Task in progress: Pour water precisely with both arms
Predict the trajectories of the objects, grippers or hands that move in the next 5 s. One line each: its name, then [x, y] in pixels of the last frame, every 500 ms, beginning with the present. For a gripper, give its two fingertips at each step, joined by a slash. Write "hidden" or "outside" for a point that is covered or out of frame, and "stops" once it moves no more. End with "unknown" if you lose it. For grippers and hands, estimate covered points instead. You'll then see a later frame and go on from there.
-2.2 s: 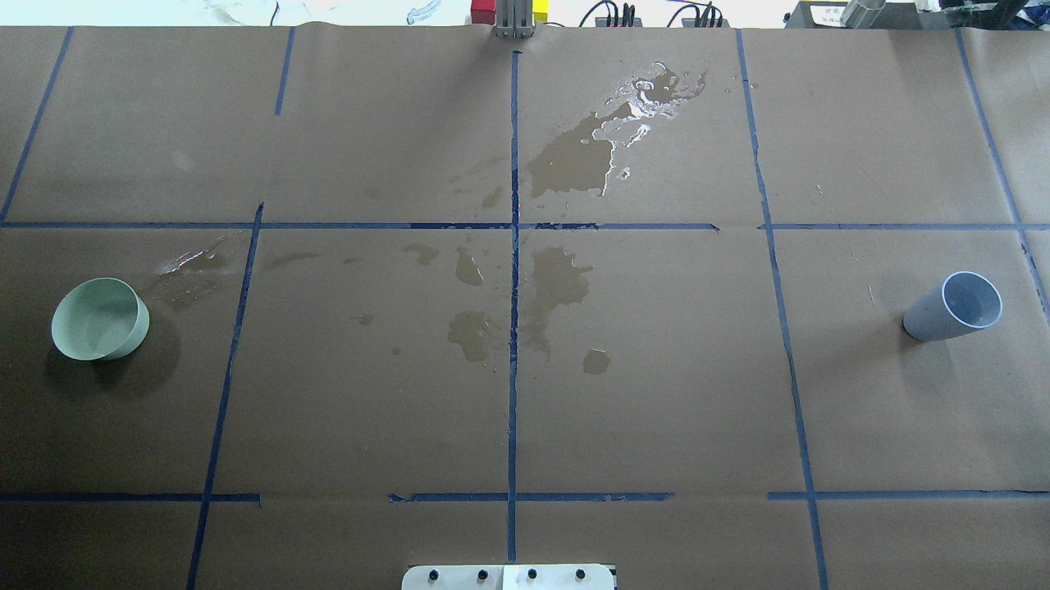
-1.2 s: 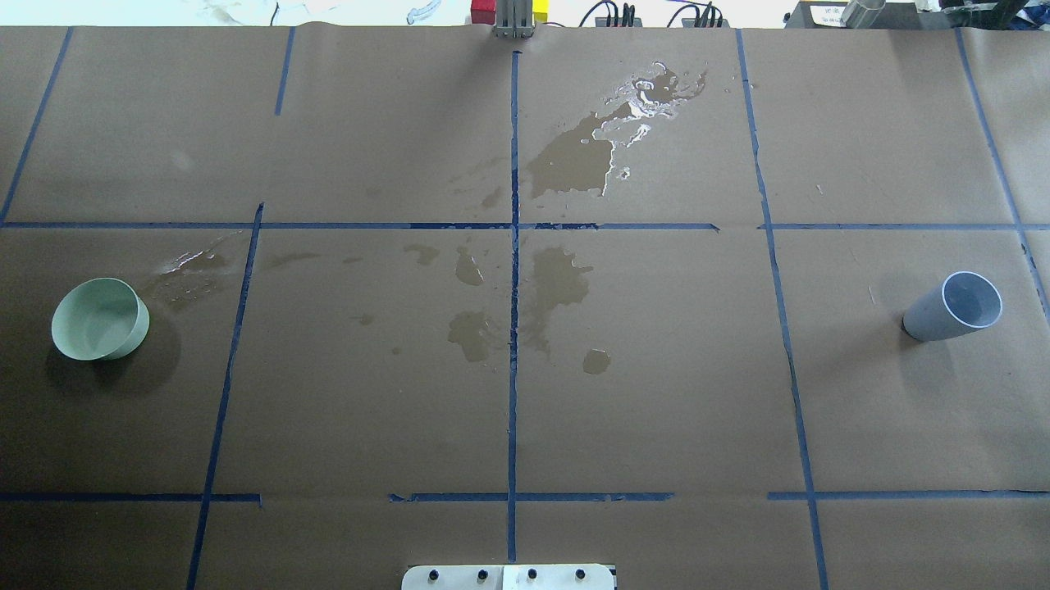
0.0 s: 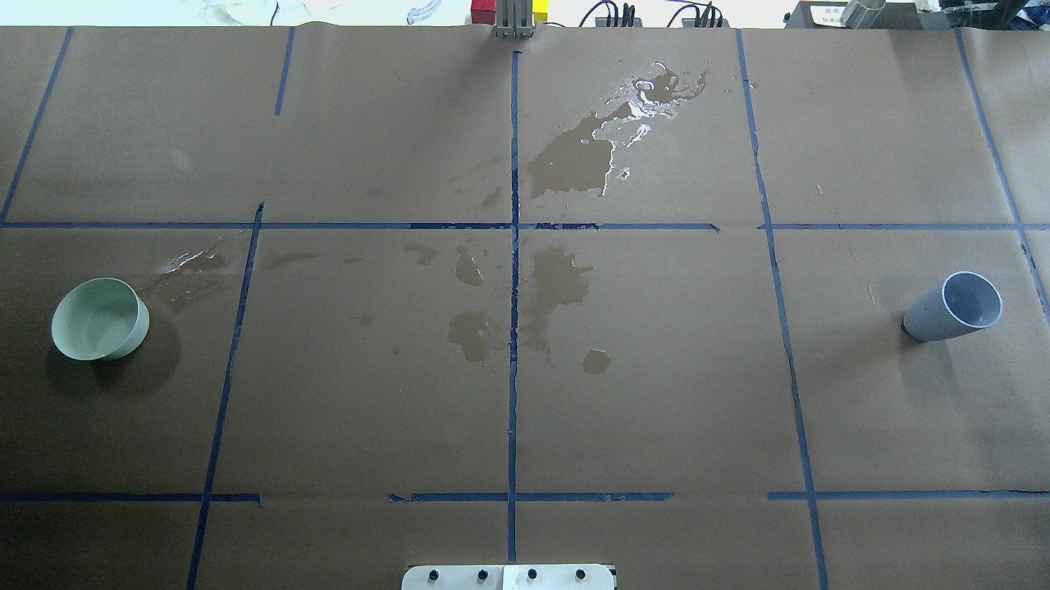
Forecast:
light green bowl: [100, 320] [100, 320] [100, 320] [100, 320] [100, 320] [100, 320] [121, 305] [183, 293] [361, 293] [503, 294] [517, 295]
robot's left gripper: outside outside outside outside outside/[43, 292] [21, 312]/[73, 314] [52, 321]/[73, 322] [136, 279]/[137, 279] [350, 283]/[351, 283] [467, 294]/[469, 294] [476, 293]/[482, 293]
robot's right gripper: outside [1002, 297]/outside [985, 299]/[1040, 291] [989, 298]/[1045, 289] [1002, 298]/outside [1006, 301]/outside stops

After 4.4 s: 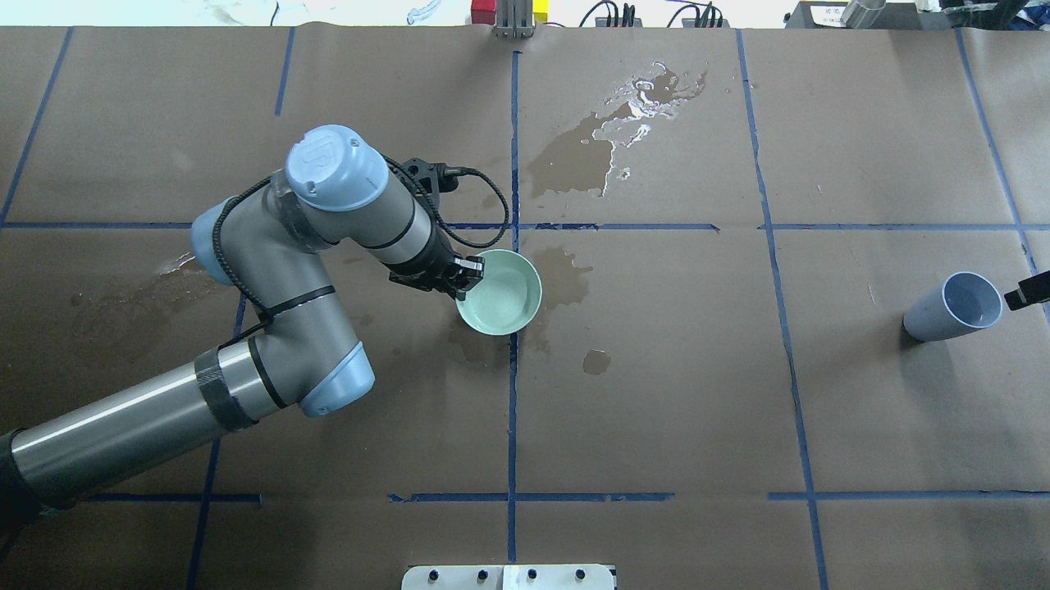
robot's left gripper: [456, 293]/[458, 293] [476, 295]/[479, 295] [457, 272]/[507, 270] [441, 259]/[501, 255] [413, 251]/[474, 247] [405, 248]/[466, 244] [403, 242]/[463, 238] stops
robot's right gripper: [1009, 305]/outside [1008, 305]/outside [998, 299]/outside [989, 300]/[1045, 289] [983, 281]/[1043, 280] [966, 292]/[1022, 293] [968, 303]/[1026, 301] [962, 314]/[1027, 309] [956, 322]/[1022, 319] [943, 329]/[1009, 326] [941, 333]/[1004, 330]

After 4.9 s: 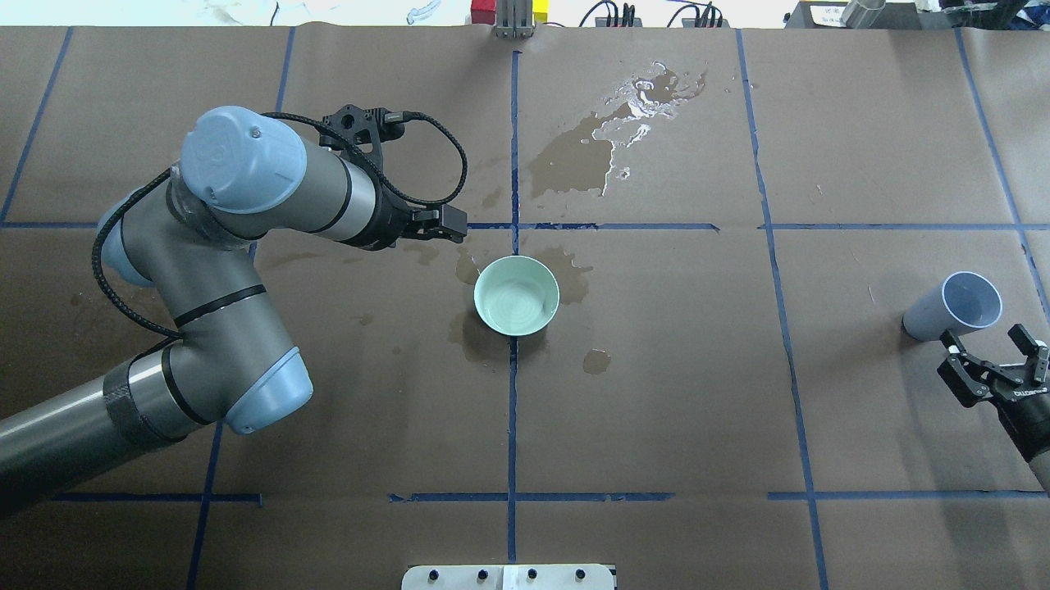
tall blue cup: [952, 308] [952, 308] [952, 308] [952, 308] [952, 308] [952, 308] [952, 308] [944, 299] [903, 274] [843, 245] [744, 218]
robot's right gripper: [944, 332]/[1008, 329] [924, 334]/[985, 331] [924, 335]/[985, 331] [921, 325]/[981, 321] [919, 316]/[980, 313] [910, 308]/[970, 304] [911, 303]/[972, 300] [903, 293]/[957, 290] [886, 278]/[938, 273] [804, 241]/[856, 232] [699, 209]/[753, 199]

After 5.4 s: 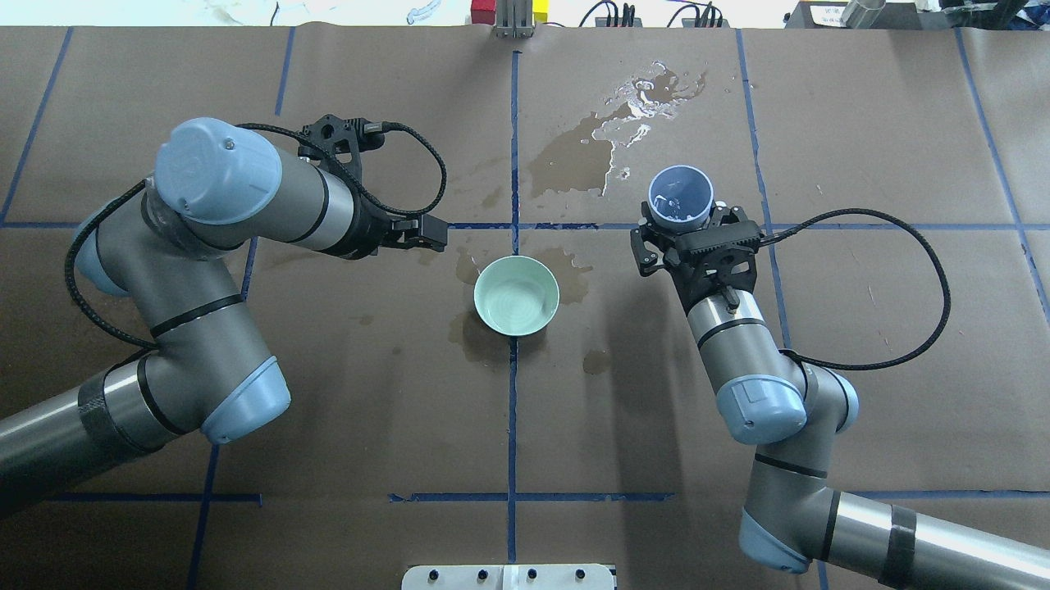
tall blue cup: [679, 203] [632, 220] [598, 238] [583, 244] [579, 255] [575, 266] [576, 269] [576, 266] [580, 257] [646, 241] [718, 225]
robot's right gripper: [644, 202]/[698, 190] [602, 220]/[655, 203] [568, 241]/[620, 218] [564, 248]/[609, 218] [560, 265]/[600, 232] [559, 272]/[595, 237] [564, 273]/[595, 235] [564, 269]/[595, 232] [556, 259]/[603, 229] [593, 243]/[647, 228] [675, 218]/[729, 214]

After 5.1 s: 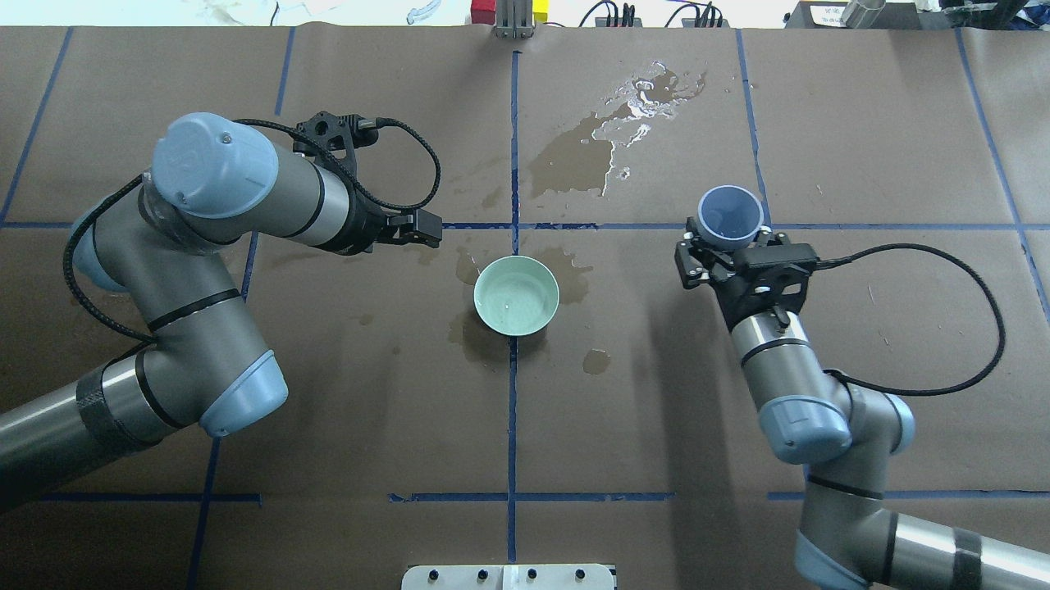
tall blue cup: [727, 223] [842, 221] [915, 227] [954, 240] [958, 244] [947, 241] [943, 246] [939, 252] [937, 254] stops
robot's right gripper: [691, 218]/[744, 214] [807, 214]/[860, 213] [878, 222]/[932, 223] [916, 237]/[967, 241] [910, 232]/[959, 237] [905, 231]/[954, 236] [897, 239]/[946, 243] [899, 245]/[948, 249] [897, 246]/[945, 249] [895, 248]/[951, 253] [898, 249]/[955, 253]

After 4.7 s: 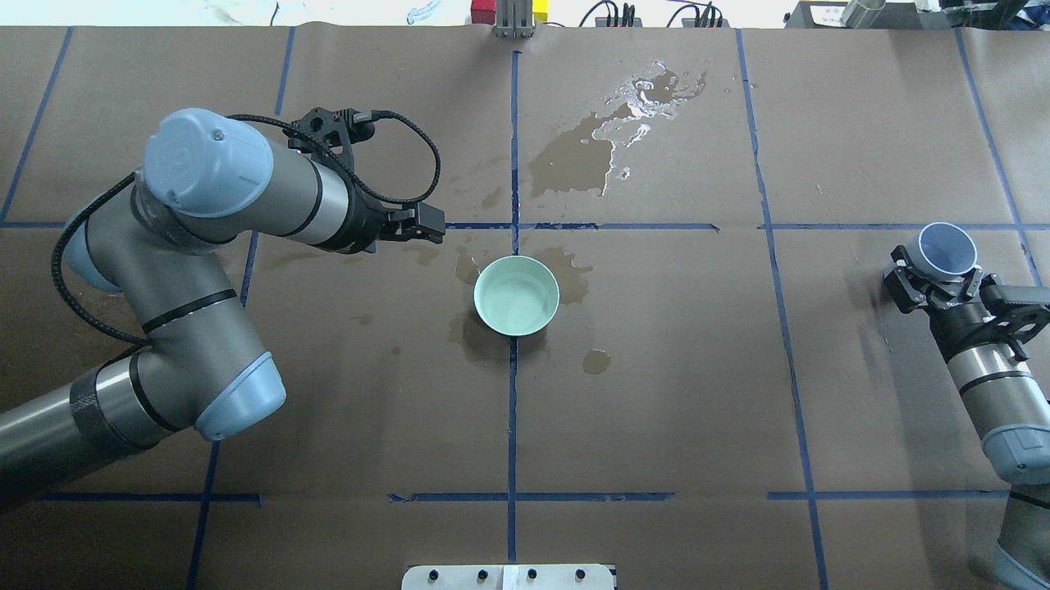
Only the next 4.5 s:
robot's left gripper: [376, 243]/[437, 235] [376, 244]/[437, 235] [376, 243]/[437, 234] [378, 247]/[439, 237] [387, 252]/[447, 240] [400, 268]/[461, 256] [426, 293]/[487, 282] [435, 296]/[495, 285] [450, 297]/[498, 286] [459, 303]/[490, 296]
robot's right gripper: [896, 249]/[953, 254] [900, 246]/[957, 250] [908, 242]/[966, 241] [919, 237]/[978, 236] [943, 226]/[1005, 223] [967, 195]/[1033, 188] [1015, 146]/outside outside outside outside

